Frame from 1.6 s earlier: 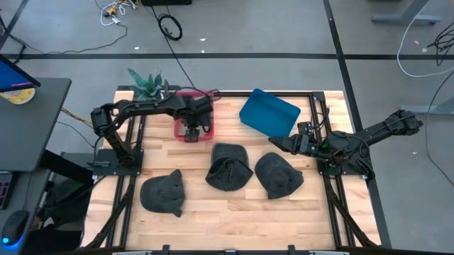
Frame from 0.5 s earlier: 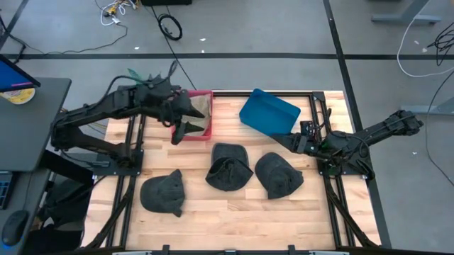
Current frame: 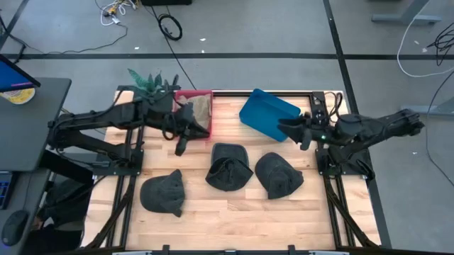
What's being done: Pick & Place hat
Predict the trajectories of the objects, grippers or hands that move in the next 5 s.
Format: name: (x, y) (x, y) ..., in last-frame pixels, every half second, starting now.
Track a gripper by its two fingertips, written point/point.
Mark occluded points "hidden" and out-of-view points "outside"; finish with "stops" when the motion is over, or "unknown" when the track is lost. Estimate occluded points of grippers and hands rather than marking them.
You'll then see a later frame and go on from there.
dark gray baseball cap: (278, 176) (278, 176) (278, 176) (278, 176) (278, 176) (277, 177) (270, 173) (256, 163) (242, 144) (232, 134) (219, 130)
robot's left gripper: (209, 134)/(209, 136) (201, 137)/(201, 137) (201, 136)/(201, 136) (201, 136)/(201, 136) (201, 136)/(201, 136) (201, 136)/(201, 136) (201, 136)/(201, 137) (201, 136)/(201, 136) (201, 133)/(201, 133) (196, 107)/(197, 115) (193, 102)/(193, 120)
robot's right gripper: (277, 126)/(279, 121) (286, 152)/(286, 151) (292, 169)/(296, 167) (284, 184)/(294, 179) (284, 188)/(293, 186) (288, 188)/(290, 187) (285, 189)/(285, 189) (270, 177)/(270, 177) (257, 129)/(257, 129) (258, 120)/(258, 120) (240, 126)/(240, 126)

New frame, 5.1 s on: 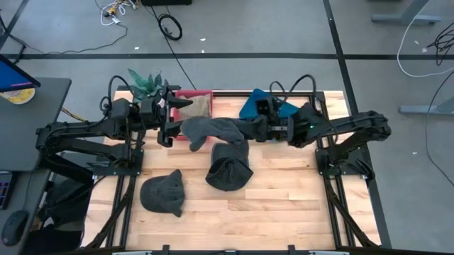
dark gray baseball cap: (215, 132) (210, 132) (214, 130) (207, 126) (202, 101) (197, 71) (218, 73) (221, 75) (221, 77) (224, 70) (223, 72)
robot's left gripper: (193, 102)/(193, 120) (191, 104)/(189, 123) (186, 110)/(184, 120) (185, 113)/(185, 114) (158, 80)/(158, 81) (169, 74)/(169, 75) (194, 83)/(194, 83) (194, 83)/(195, 84) (198, 89)/(198, 94) (198, 90)/(198, 96) (206, 93)/(206, 95)
robot's right gripper: (237, 126)/(237, 126) (231, 126)/(231, 126) (228, 122)/(228, 122) (223, 128)/(218, 128) (244, 121)/(228, 112) (228, 103)/(224, 94) (224, 98)/(223, 92) (221, 97)/(222, 94) (221, 96)/(221, 96) (223, 88)/(223, 88) (223, 89)/(223, 89)

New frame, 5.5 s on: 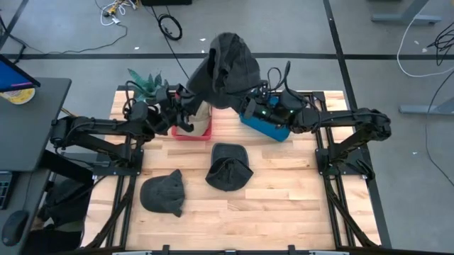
dark gray baseball cap: (223, 72) (223, 72) (217, 72) (211, 72) (216, 79) (221, 83) (221, 82) (222, 81) (223, 84) (220, 91) (217, 94)
robot's left gripper: (206, 92)/(206, 92) (202, 91)/(202, 91) (181, 85)/(182, 86) (181, 88)/(182, 88) (195, 96)/(196, 96) (199, 99)/(199, 99) (198, 98)/(199, 99) (199, 99)/(200, 100) (205, 105)/(206, 106) (199, 110)/(201, 111) (195, 116)/(196, 117)
robot's right gripper: (220, 93)/(220, 92) (216, 114)/(216, 111) (217, 125)/(217, 122) (219, 99)/(219, 102) (216, 95)/(217, 101) (214, 94)/(214, 98) (215, 92)/(215, 92) (216, 88)/(216, 88) (219, 83)/(219, 83) (218, 91)/(218, 91) (216, 95)/(216, 95)

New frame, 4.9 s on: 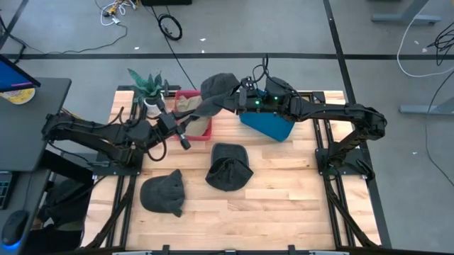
dark gray baseball cap: (216, 94) (218, 97) (220, 100) (222, 103) (228, 113) (228, 109) (227, 108) (227, 108) (228, 113) (228, 102) (236, 103)
robot's left gripper: (196, 115)/(197, 117) (191, 110)/(191, 111) (188, 110)/(188, 111) (195, 113)/(195, 114) (199, 117)/(199, 117) (198, 113)/(198, 114) (199, 114)/(199, 114) (199, 114)/(199, 115) (200, 117)/(200, 117) (198, 107)/(199, 109) (195, 101)/(198, 108)
robot's right gripper: (217, 93)/(217, 93) (220, 110)/(219, 112) (248, 102)/(239, 104) (280, 100)/(272, 97) (273, 102)/(273, 96) (258, 110)/(257, 98) (248, 103)/(250, 86) (247, 96)/(250, 81) (240, 99)/(241, 92) (242, 94)/(242, 92) (247, 84)/(247, 83)

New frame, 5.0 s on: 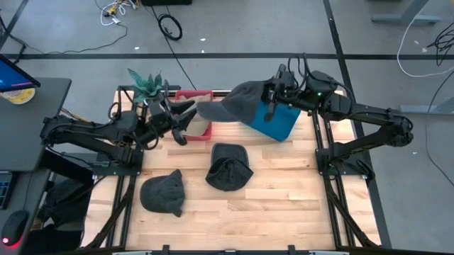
dark gray baseball cap: (236, 103) (262, 92) (274, 96) (271, 101) (273, 103) (277, 105) (277, 107) (274, 109) (271, 112) (269, 114) (268, 114)
robot's right gripper: (247, 84)/(247, 83) (263, 74)/(263, 73) (272, 80)/(273, 79) (273, 87)/(274, 86) (275, 92)/(276, 91) (282, 95)/(283, 95) (279, 98)/(280, 97) (271, 98)/(271, 97) (273, 103)/(273, 102) (273, 104)/(274, 103) (274, 116)/(280, 111)

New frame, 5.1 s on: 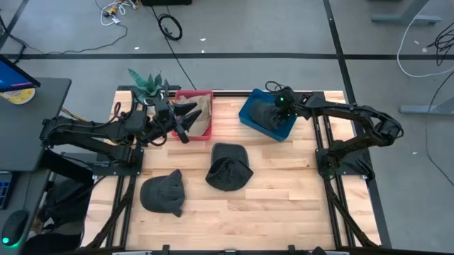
robot's left gripper: (197, 103)/(201, 110) (198, 105)/(202, 111) (198, 105)/(202, 112) (198, 105)/(202, 112) (200, 113)/(204, 120) (200, 115)/(204, 122) (204, 130)/(206, 136) (196, 161)/(198, 165) (198, 144)/(201, 148) stops
robot's right gripper: (275, 117)/(282, 112) (272, 105)/(281, 100) (266, 113)/(270, 111) (265, 121)/(265, 121) (273, 117)/(273, 117) (278, 117)/(278, 117) (256, 106)/(256, 106) (242, 142)/(243, 140) (250, 161)/(256, 157) (244, 163)/(252, 158) (237, 165)/(244, 162)

